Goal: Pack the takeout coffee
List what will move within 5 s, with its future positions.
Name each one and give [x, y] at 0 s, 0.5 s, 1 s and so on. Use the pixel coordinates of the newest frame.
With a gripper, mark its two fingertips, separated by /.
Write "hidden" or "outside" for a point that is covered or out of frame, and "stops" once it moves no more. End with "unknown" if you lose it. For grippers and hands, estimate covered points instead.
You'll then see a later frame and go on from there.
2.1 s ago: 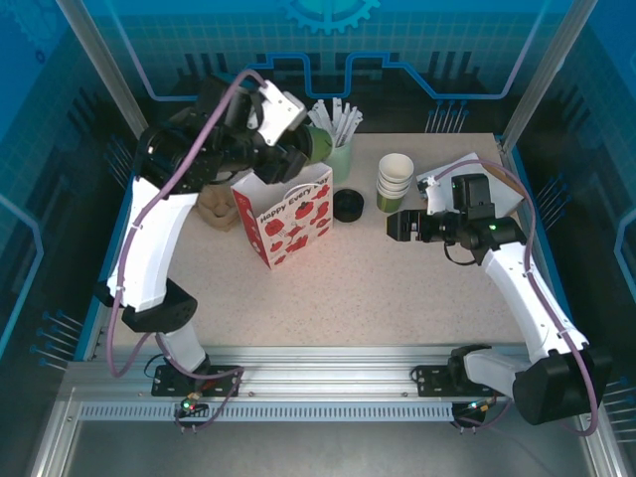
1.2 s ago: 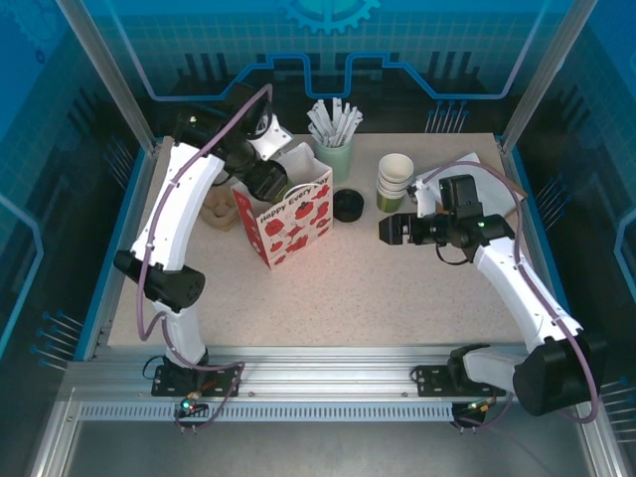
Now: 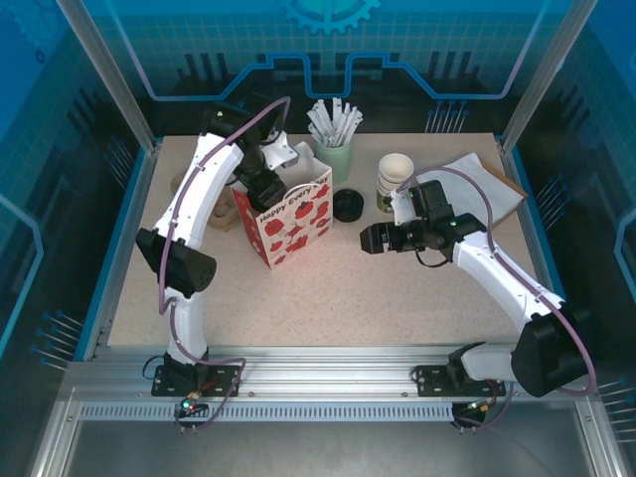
robot's left gripper: [257, 185]/[273, 201] [255, 192]/[271, 208] [257, 196]/[272, 212] [258, 197]/[273, 212] [259, 199]/[273, 214] [259, 200]/[273, 215] [259, 201]/[273, 216] [259, 202]/[273, 217] [259, 203]/[273, 218] stops
robot's right gripper: [362, 241]/[385, 239] [362, 245]/[384, 242] [361, 245]/[384, 242] [343, 253]/[363, 239] stops

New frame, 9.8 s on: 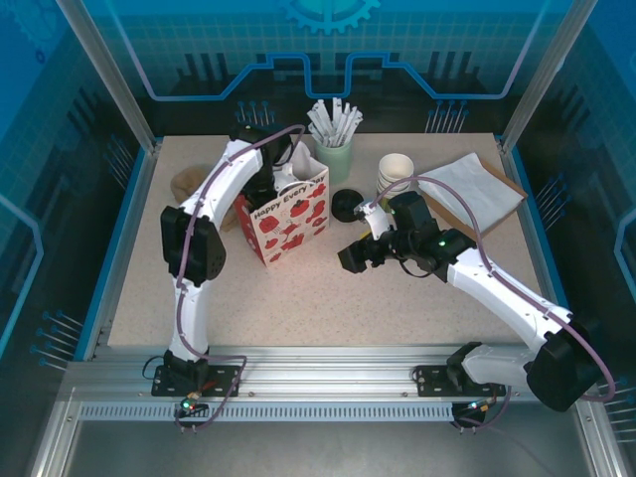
robot's left gripper: [259, 209]/[272, 223] [260, 211]/[274, 225] [260, 212]/[274, 225] [261, 212]/[275, 226] [260, 209]/[277, 226] [259, 204]/[278, 222] [259, 197]/[279, 217] [257, 176]/[279, 197] [250, 141]/[277, 159] [273, 131]/[299, 138] [274, 135]/[300, 140]
robot's right gripper: [339, 254]/[360, 239] [339, 256]/[359, 240] [338, 256]/[359, 240] [338, 256]/[359, 240] [339, 257]/[359, 241] [339, 257]/[359, 241] [339, 257]/[359, 241] [339, 257]/[359, 241] [346, 246]/[370, 231] [367, 175]/[396, 169] [339, 137]/[355, 137]

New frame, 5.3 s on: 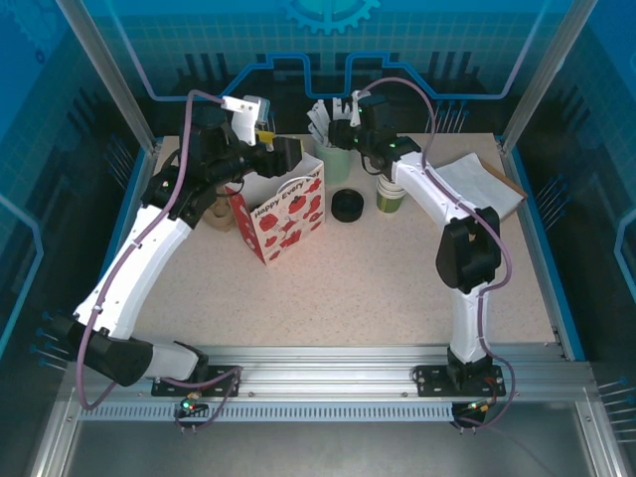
white wrapped straw: [340, 134] [340, 134] [338, 135] [340, 128] [343, 121] [333, 130] [316, 149] [298, 168] hidden hidden hidden
robot's left gripper: [275, 137]/[301, 143] [275, 137]/[301, 144] [275, 138]/[301, 146] [275, 139]/[301, 147] [274, 139]/[301, 147] [264, 140]/[292, 145] [237, 149]/[267, 151] [237, 157]/[266, 158] [262, 165]/[286, 167] [344, 186]/[365, 201] [347, 195]/[369, 210]
robot's right gripper: [333, 128]/[346, 128] [328, 120]/[337, 120] [330, 121]/[330, 121] [338, 105]/[338, 105] [342, 82]/[343, 82] [331, 68]/[332, 68] [301, 89]/[302, 89] [284, 136]/[286, 135] [314, 146]/[329, 138] [439, 180]/[465, 182] [436, 190]/[458, 195]

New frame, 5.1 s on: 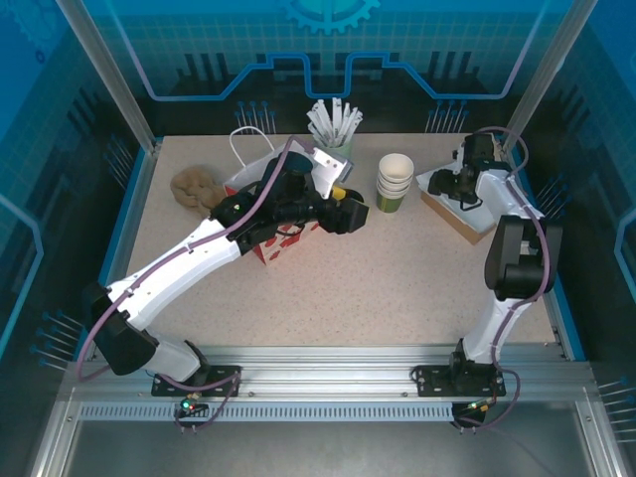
white paper napkin: [470, 192] [470, 192] [470, 192] [471, 189] [471, 187] [465, 168] [403, 165] [356, 186] [350, 201] [353, 208] [350, 196]
robot's left gripper: [345, 195]/[368, 210] [344, 196]/[367, 211] [344, 196]/[367, 212] [343, 197]/[366, 213] [343, 197]/[366, 213] [340, 185]/[364, 197] [321, 156]/[342, 175] [304, 153]/[319, 189] [307, 152]/[315, 193] [325, 178]/[326, 195] [324, 173]/[324, 174]
robot's right gripper: [435, 188]/[456, 194] [435, 178]/[454, 185] [439, 183]/[449, 187] [442, 184]/[450, 187] [458, 175]/[458, 175] [457, 148]/[458, 148] [399, 155]/[399, 155] [360, 183]/[360, 183] [349, 202]/[349, 202] [345, 204]/[345, 204] [353, 198]/[358, 180]

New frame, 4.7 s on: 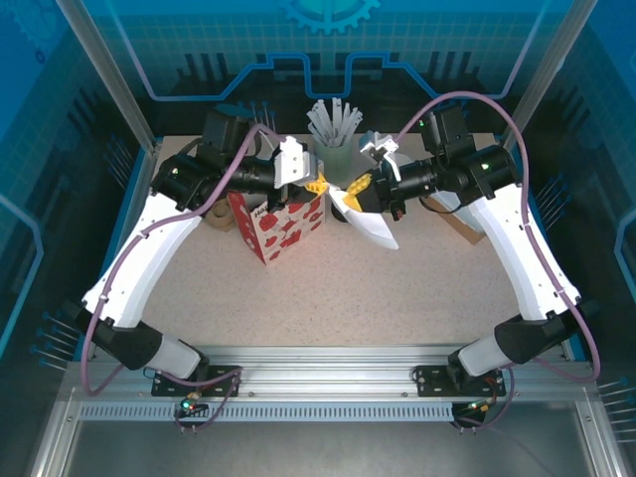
white paper napkin: [354, 209] [348, 187] [291, 135] [278, 136] [276, 150] [273, 157] [270, 159] [271, 165] [273, 173] [275, 179] [274, 180]
robot's left gripper: [326, 185]/[326, 189] [315, 151]/[315, 152] [257, 105]/[257, 105] [245, 116]/[246, 116] [252, 132]/[252, 132] [245, 137]/[246, 137] [239, 136]/[239, 136] [268, 161]/[269, 161] [278, 171]/[282, 173] [254, 165]/[272, 169] [244, 170]/[262, 174]
robot's right gripper: [346, 200]/[346, 200] [376, 192]/[392, 168] [384, 181]/[408, 162] [380, 182]/[403, 166] [378, 184]/[399, 169] [378, 184]/[399, 170] [377, 185]/[398, 171] [376, 185]/[397, 171] [372, 186]/[393, 173] stops

